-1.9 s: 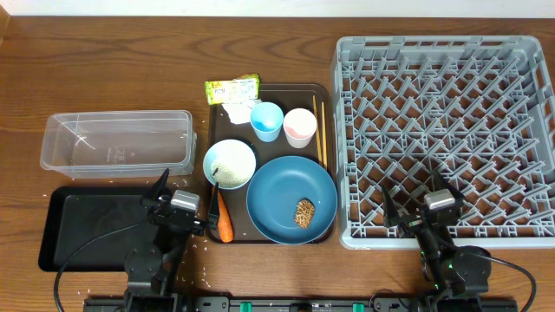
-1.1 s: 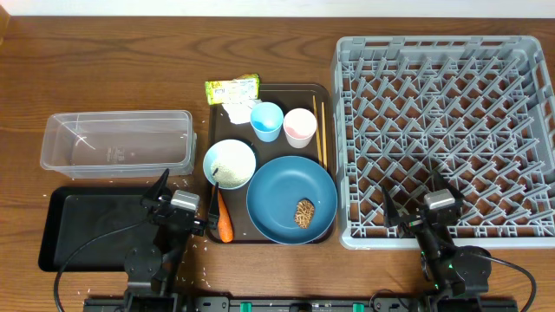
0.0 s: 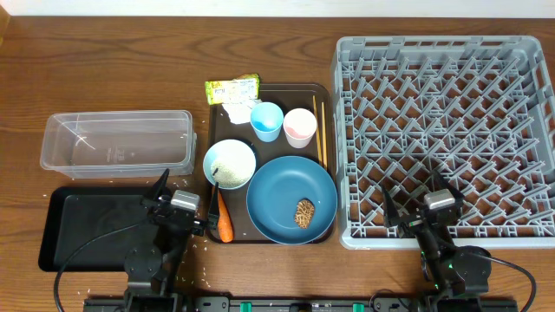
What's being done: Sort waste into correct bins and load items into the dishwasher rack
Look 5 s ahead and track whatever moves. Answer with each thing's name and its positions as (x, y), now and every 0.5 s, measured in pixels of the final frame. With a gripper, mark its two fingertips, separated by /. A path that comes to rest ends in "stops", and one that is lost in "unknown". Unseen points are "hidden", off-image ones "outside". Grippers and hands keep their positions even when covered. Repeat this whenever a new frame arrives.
robot's left gripper: (174, 171)/(219, 185) (174, 171)/(219, 185) (174, 171)/(219, 185) (174, 171)/(219, 185) (174, 171)/(219, 185) (170, 172)/(216, 184) (196, 170)/(238, 194) (192, 161)/(235, 177) (216, 160)/(252, 167) (228, 160)/(269, 165) (242, 129)/(272, 132)
robot's right gripper: (384, 186)/(430, 172) (384, 186)/(430, 172) (384, 186)/(430, 172) (384, 186)/(430, 172) (384, 186)/(430, 172) (380, 187)/(426, 172) (381, 195)/(426, 171) (373, 152)/(412, 134) (374, 153)/(414, 149) (386, 150)/(430, 152) (387, 147)/(430, 148)

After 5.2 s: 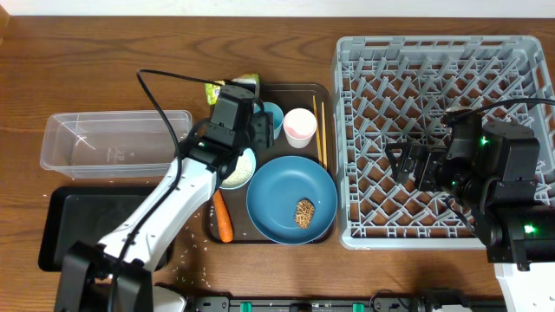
light blue cup: (267, 121) (267, 122) (267, 122) (267, 125) (264, 131) (260, 133) (275, 148) (290, 163) (297, 172) (325, 165) (375, 153)
robot's left gripper: (245, 117)/(273, 119) (251, 121)/(272, 122) (246, 124)/(265, 124) (254, 125)/(262, 125) (255, 129)/(256, 129) (248, 126)/(249, 126) (292, 150)/(292, 151) (301, 160)/(301, 161) (299, 163)/(299, 163) (300, 147)/(301, 168) (284, 128)/(290, 150)
robot's right gripper: (387, 147)/(430, 148) (384, 149)/(427, 152) (382, 150)/(424, 153) (381, 151)/(423, 154) (381, 151)/(423, 154) (382, 151)/(423, 153) (352, 150)/(372, 123) (328, 204)/(329, 162) (306, 196)/(307, 167) (310, 190)/(316, 167) (375, 174)/(394, 163)

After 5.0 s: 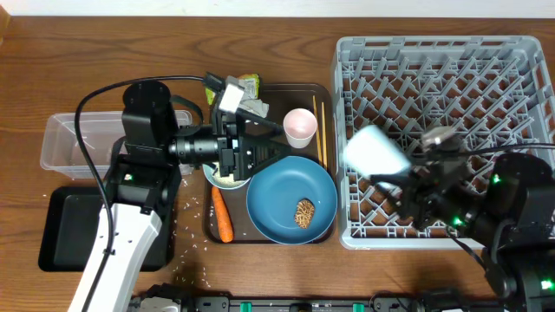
light blue cup: (375, 153) (470, 153) (509, 182) (495, 189) (494, 188) (494, 188) (494, 188) (494, 188) (494, 188) (494, 188) hidden
pink cup: (300, 127) (300, 127) (300, 127) (300, 127) (300, 127) (299, 128) (293, 133) (289, 135) (289, 135) (285, 162) (282, 169)
robot's left gripper: (284, 128)/(290, 150) (283, 129)/(289, 151) (283, 130)/(289, 151) (282, 130)/(289, 151) (274, 122)/(298, 137) (273, 111)/(302, 118) (278, 126)/(287, 127) (281, 131)/(281, 131) (278, 122)/(278, 122) (283, 151)/(283, 152) (283, 157)/(283, 158)
robot's right gripper: (375, 174)/(394, 163) (462, 166)/(486, 174) (508, 180)/(524, 199) (493, 180)/(510, 206) (493, 145)/(511, 172) (464, 150)/(490, 173) (465, 152)/(492, 176) (464, 154)/(492, 178) (435, 140)/(458, 144) (343, 189)/(349, 150) (294, 192)/(295, 149)

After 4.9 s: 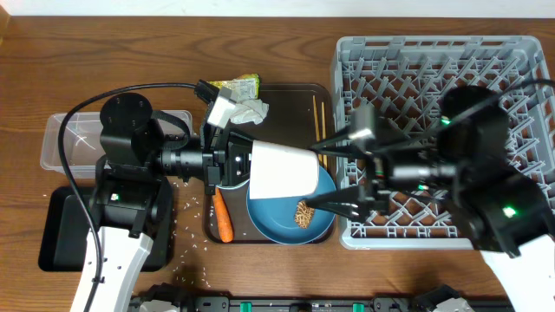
pink cup: (283, 170) (281, 165) (360, 147) (481, 131) (550, 137) hidden (539, 190) (537, 193) stops
robot's left gripper: (283, 157)/(283, 158) (281, 154)/(281, 156) (281, 134)/(281, 163) (281, 135)/(281, 163) (281, 135)/(281, 163) (281, 137)/(280, 166) (281, 137)/(280, 166) (281, 134)/(281, 163) (235, 145)/(258, 146) (223, 142)/(250, 143) (224, 92)/(251, 94)
robot's right gripper: (304, 197)/(305, 152) (287, 184)/(287, 157) (344, 176)/(360, 156) (486, 140)/(515, 147) outside outside (548, 168)/outside (553, 125)/outside (479, 128)/(507, 149) (446, 134)/(478, 147) (431, 135)/(462, 147)

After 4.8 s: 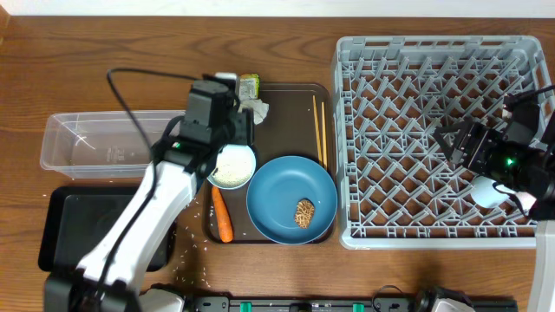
robot's left gripper: (226, 110)/(254, 113) (213, 87)/(239, 88) (221, 95)/(235, 96) (228, 84)/(232, 85) (205, 79)/(220, 79) (211, 81)/(226, 81) (216, 79)/(231, 80) (214, 85)/(228, 85) (222, 89)/(236, 90) (246, 106)/(257, 108) (240, 103)/(261, 106)
robot's right gripper: (437, 132)/(467, 145) (425, 140)/(455, 152) (426, 141)/(457, 153) stops

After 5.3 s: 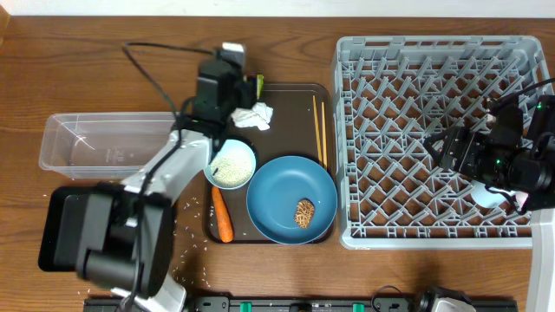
yellow-green snack wrapper: (237, 87) (237, 87) (237, 87) (238, 87) (239, 87) (241, 89) (243, 91) (244, 92) stops
crumpled white napkin: (251, 115) (251, 115) (251, 115) (251, 119) (251, 119) (253, 121) (255, 125) stops
robot's left gripper: (229, 66)/(252, 69) (226, 66)/(232, 67) (238, 100)/(240, 101) (236, 98)/(247, 99) (234, 58)/(239, 58) (240, 90)/(242, 90) (241, 105)/(243, 105) (225, 91)/(245, 92) (219, 87)/(239, 91) (230, 108)/(248, 114) (226, 81)/(247, 88)

